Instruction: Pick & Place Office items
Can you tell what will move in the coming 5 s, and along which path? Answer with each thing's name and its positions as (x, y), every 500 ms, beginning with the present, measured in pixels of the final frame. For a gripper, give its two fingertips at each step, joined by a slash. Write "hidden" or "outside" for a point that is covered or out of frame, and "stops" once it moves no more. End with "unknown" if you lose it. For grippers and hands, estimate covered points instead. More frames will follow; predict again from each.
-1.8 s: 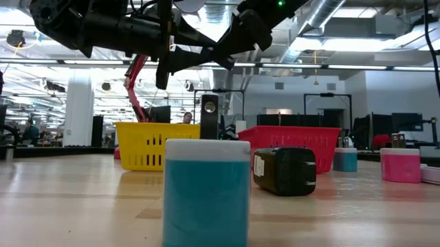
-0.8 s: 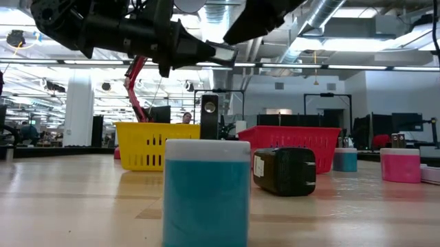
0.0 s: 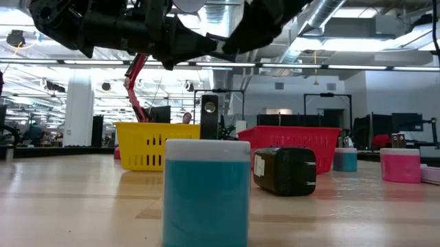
purple digital timer: (221, 47) (222, 49) (247, 75) (277, 116) (283, 110) (281, 129) hidden hidden hidden hidden hidden
robot's left gripper: (215, 48)/(215, 46) (214, 49)/(215, 46) (203, 52)/(204, 43) (178, 39)/(175, 25) stops
robot's right gripper: (224, 49)/(228, 54) (226, 48)/(226, 49) (251, 74)/(251, 75) (280, 111)/(278, 111) (284, 107)/(283, 107) (291, 132)/(289, 132) (291, 143)/(289, 142) stops

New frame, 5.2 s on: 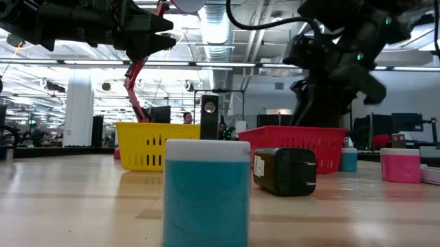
purple pencil sharpener: hidden hidden hidden hidden hidden hidden hidden (383, 123) (287, 66) (236, 51) (220, 38)
robot's left gripper: (176, 41)/(173, 27) (176, 41)/(173, 27) (177, 36)/(172, 18) (180, 19)/(171, 0) (180, 26)/(170, 9) (180, 26)/(170, 9) (180, 26)/(170, 8) (180, 26)/(170, 8) (156, 46)/(146, 26) (176, 42)/(163, 21) (198, 54)/(192, 38)
robot's right gripper: (293, 136)/(289, 135) (352, 98)/(352, 105) (393, 110)/(394, 118) (385, 109)/(392, 119) (390, 139)/(409, 142) (390, 159)/(409, 156) (399, 159)/(406, 158) (387, 112)/(392, 111) (284, 65)/(285, 67) (242, 41)/(242, 44) (221, 32)/(221, 38)

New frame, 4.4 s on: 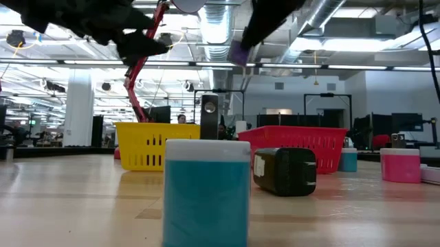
purple pencil sharpener: (239, 54) (223, 41) (208, 28) (200, 23) (200, 31) (197, 35) (196, 35) (196, 35) hidden hidden hidden
robot's left gripper: (167, 49)/(155, 28) (197, 50)/(189, 32) (199, 51)/(194, 35) (199, 42)/(192, 26) (200, 36)/(193, 18) (198, 40)/(194, 30) (198, 39)/(194, 31) (198, 35)/(194, 28) outside outside outside
robot's right gripper: (244, 48)/(244, 50) (226, 35)/(226, 40) (202, 14)/(203, 21) (209, 21)/(210, 26) (203, 29)/(205, 35) (201, 30)/(203, 36) (201, 28)/(204, 36) (234, 21)/(233, 35) outside/(230, 1) outside/(192, 3) outside

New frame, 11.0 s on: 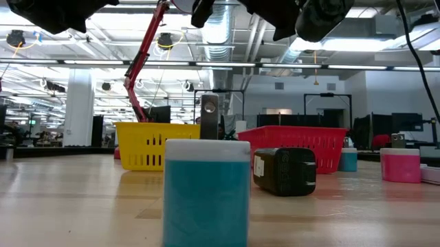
purple pencil sharpener: hidden hidden hidden hidden (162, 1) (160, 1) (158, 1) (156, 1) (156, 4) (159, 10) (167, 42)
robot's left gripper: outside outside outside outside (176, 12)/(159, 2) (179, 10)/outside (181, 11)/outside (175, 7)/outside (171, 10)/outside (170, 8)/outside (177, 41)/(166, 33)
robot's right gripper: outside outside outside outside outside/(165, 16) outside/(163, 19) outside/(164, 13) outside/(163, 8) outside/(163, 12) outside/(164, 13) outside/(215, 20)

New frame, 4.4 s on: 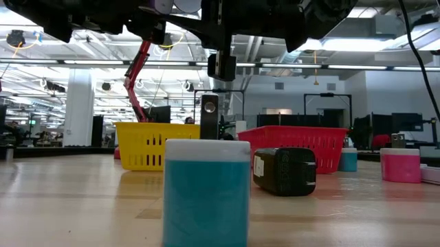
purple pencil sharpener: (157, 4) (166, 36) (177, 76) (180, 109) (177, 125) hidden hidden hidden hidden hidden hidden
yellow plastic basket: (162, 147) (162, 147) (162, 147) (162, 147) (159, 146) (154, 144) stops
robot's left gripper: (170, 8)/outside (172, 25)/(157, 15) (182, 84)/(174, 78) (189, 125)/(183, 122) (177, 143)/(170, 142) (160, 156)/(153, 155) (163, 154)/(155, 153) (166, 148)/(156, 146) (170, 144)/(161, 141) (163, 157)/(155, 157) (164, 150)/(156, 150)
robot's right gripper: outside/(163, 11) outside/(197, 13) (278, 9)/(267, 43) (279, 33)/(273, 62) (280, 37)/(274, 66) (280, 38)/(274, 67) (279, 39)/(274, 68) (279, 41)/(275, 69) (281, 47)/(276, 74) stops

